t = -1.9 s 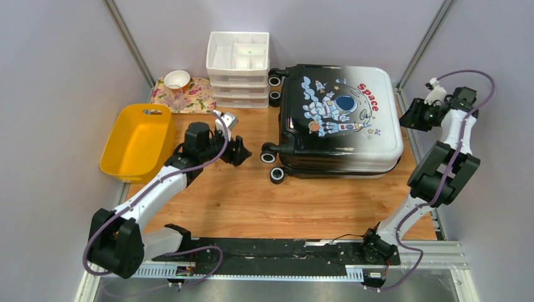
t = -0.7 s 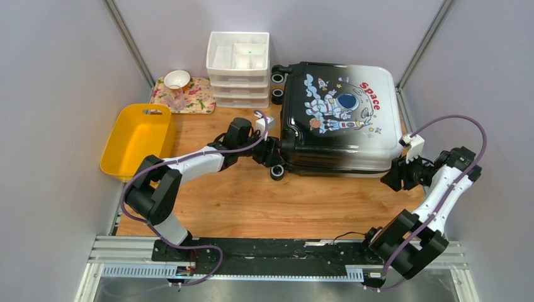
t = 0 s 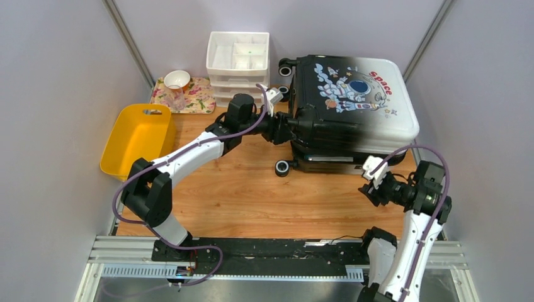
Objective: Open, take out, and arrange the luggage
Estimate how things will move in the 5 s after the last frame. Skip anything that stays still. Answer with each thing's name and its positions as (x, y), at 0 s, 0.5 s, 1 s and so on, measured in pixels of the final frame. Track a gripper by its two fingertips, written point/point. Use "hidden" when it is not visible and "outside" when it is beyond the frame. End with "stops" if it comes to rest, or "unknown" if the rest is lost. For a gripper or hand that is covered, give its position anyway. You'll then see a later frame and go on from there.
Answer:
space-print suitcase: (350, 115) (353, 112) (355, 108) (336, 116) (337, 116) (337, 116) (337, 116) (337, 116) (337, 116) (343, 115) (349, 113)
robot's left gripper: (289, 130)/(296, 137) (295, 110)/(303, 114) (280, 100)/(292, 105) (270, 141)/(274, 157) (276, 139)/(281, 157) (264, 112)/(266, 133) (273, 123)/(272, 142) (272, 124)/(271, 139) (271, 126)/(270, 142) (275, 123)/(277, 136) (283, 104)/(287, 117)
robot's right gripper: (359, 188)/(366, 178) (348, 170)/(358, 159) (356, 122)/(373, 113) (366, 62)/(387, 54) (359, 85)/(378, 75) (342, 167)/(354, 155) (342, 174)/(354, 162) (340, 182)/(350, 170) (339, 190)/(348, 178) (341, 186)/(350, 175) (340, 158)/(351, 149)

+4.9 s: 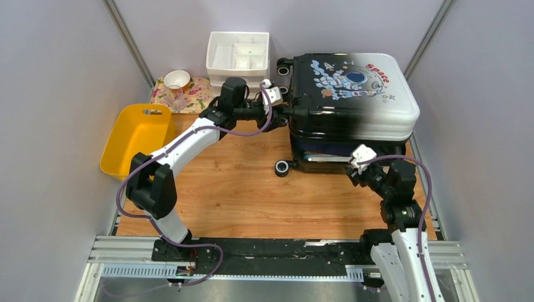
space-print suitcase: (350, 113) (349, 110) (345, 98) (342, 91) (340, 90) (338, 91) (339, 92) (340, 93) (343, 93) (346, 93) (360, 93)
navy folded garment: (333, 124) (333, 124) (333, 124) (333, 124) (331, 127) (328, 131) (327, 132) (327, 133) (331, 133) (336, 133) (346, 132)
robot's left gripper: (282, 110)/(286, 123) (271, 90)/(280, 106) (269, 134)/(274, 152) (318, 149)/(316, 166) (324, 172)/(324, 172) (309, 183)/(309, 183) (307, 176)/(304, 189) (276, 152)/(279, 166) (277, 163)/(282, 177) (291, 163)/(296, 177) (301, 161)/(306, 174)
robot's right gripper: (342, 165)/(352, 156) (339, 120)/(355, 110) (339, 73)/(357, 64) (338, 58)/(357, 48) (344, 46)/(364, 37) (373, 35)/(394, 28) (393, 43)/(414, 36) (376, 82)/(393, 72) (373, 121)/(380, 117) (385, 120)/(392, 117) (397, 126)/(407, 123)

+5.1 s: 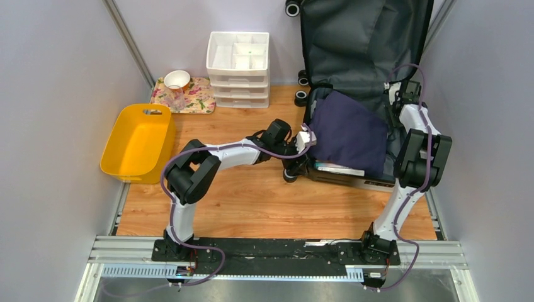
yellow plastic bin: (138, 143) (138, 143) (138, 143) (152, 142) (167, 142) (181, 142) (203, 146) (226, 151) (240, 154) stops
robot's left gripper: (302, 161)/(307, 173) (311, 161)/(317, 174) (258, 115)/(271, 129) (171, 143)/(191, 146) (158, 153)/(175, 153) (194, 160)/(194, 160) (236, 184)/(236, 184) (235, 180)/(239, 198) (242, 163)/(251, 180) (282, 121)/(297, 125) (309, 128)/(321, 119)
robot's right gripper: (398, 127)/(409, 124) (404, 126)/(419, 126) (394, 97)/(421, 96) (362, 119)/(383, 114) (355, 136)/(374, 131) (355, 141)/(373, 136) (345, 157)/(359, 152) (326, 160)/(342, 145) (333, 150)/(337, 146) (350, 134)/(351, 133) (357, 134)/(357, 133)

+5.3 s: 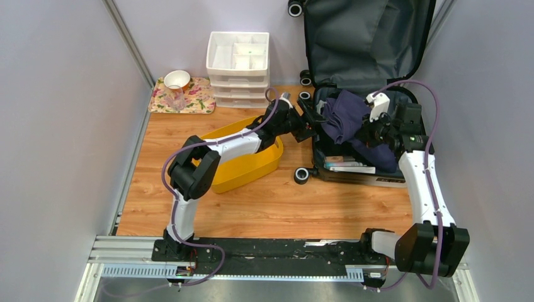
navy folded garment: (356, 128) (356, 129) (357, 131) (358, 133) (350, 132) (342, 131) (339, 131) (338, 127) (333, 115) (293, 120) (250, 131)
robot's left gripper: (317, 132)/(327, 120) (325, 124)/(333, 111) (329, 121)/(338, 109) (334, 123)/(339, 119) (326, 117)/(326, 117) (304, 117)/(304, 117) (301, 119)/(301, 119) (303, 114)/(303, 114) (300, 103)/(300, 103) (256, 91)/(256, 91) (216, 138)/(216, 138)
robot's right gripper: (357, 135)/(358, 134) (356, 137)/(357, 137) (352, 147)/(352, 146) (349, 151)/(350, 150) (360, 136)/(376, 133) (375, 142)/(390, 148) (366, 140)/(379, 148) (369, 134)/(369, 135) (368, 116)/(369, 116) (329, 87)/(330, 87) (266, 118)/(266, 118)

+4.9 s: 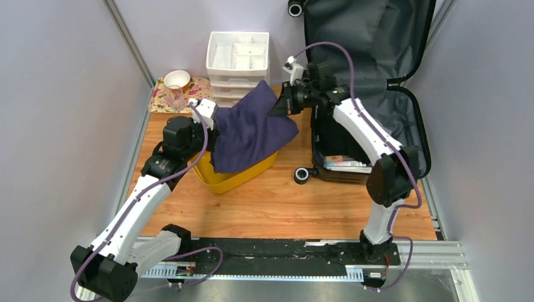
yellow plastic bin: (235, 155) (231, 161) (244, 157) (255, 154) stops
navy folded garment: (251, 128) (245, 143) (260, 145) (272, 145) stops
black garment: (349, 128) (349, 128) (349, 128) (349, 128) (349, 128) (349, 128) (349, 128) (363, 130) stops
robot's left gripper: (219, 130)/(219, 130) (210, 157)/(210, 157) (230, 166)/(230, 166) (241, 156)/(245, 159) (226, 126)/(239, 134) (231, 123)/(244, 131) (233, 121)/(246, 128) (233, 121)/(246, 128) (233, 121)/(246, 128) (232, 123)/(245, 129) (235, 125)/(248, 132)
robot's right gripper: (272, 113)/(272, 113) (261, 130)/(261, 130) (283, 141)/(283, 141) (290, 144)/(298, 140) (327, 118)/(345, 114) (333, 125)/(346, 120) (325, 125)/(333, 122) (356, 137)/(366, 136) (341, 136)/(354, 133) (329, 154)/(347, 150) (341, 148)/(341, 148)

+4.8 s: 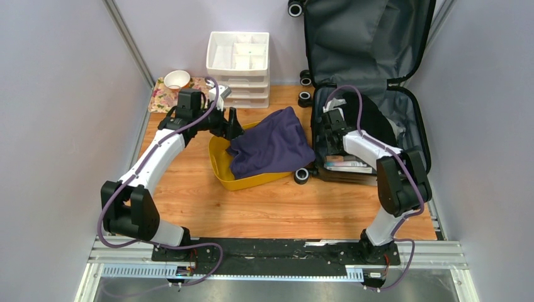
black garment: (362, 126) (364, 129) (365, 129) (365, 129) (364, 130) (363, 131) (362, 131) (354, 129) (345, 126) stops
robot's left gripper: (231, 126)/(245, 132) (262, 112)/(274, 120) (308, 118)/(319, 115) (329, 122)/(339, 113) (337, 130)/(347, 121) (337, 128)/(347, 121) (342, 128)/(347, 125) (341, 106)/(341, 106) (310, 106)/(310, 106) stops
robot's right gripper: (339, 150)/(341, 149) (349, 134)/(349, 134) (346, 138)/(346, 138) (343, 142)/(343, 142) (342, 146)/(342, 146) (340, 149)/(340, 149) (338, 149)/(338, 148) (359, 130)/(371, 132) (371, 145)/(385, 152) (367, 142)/(380, 150) (366, 140)/(366, 140)

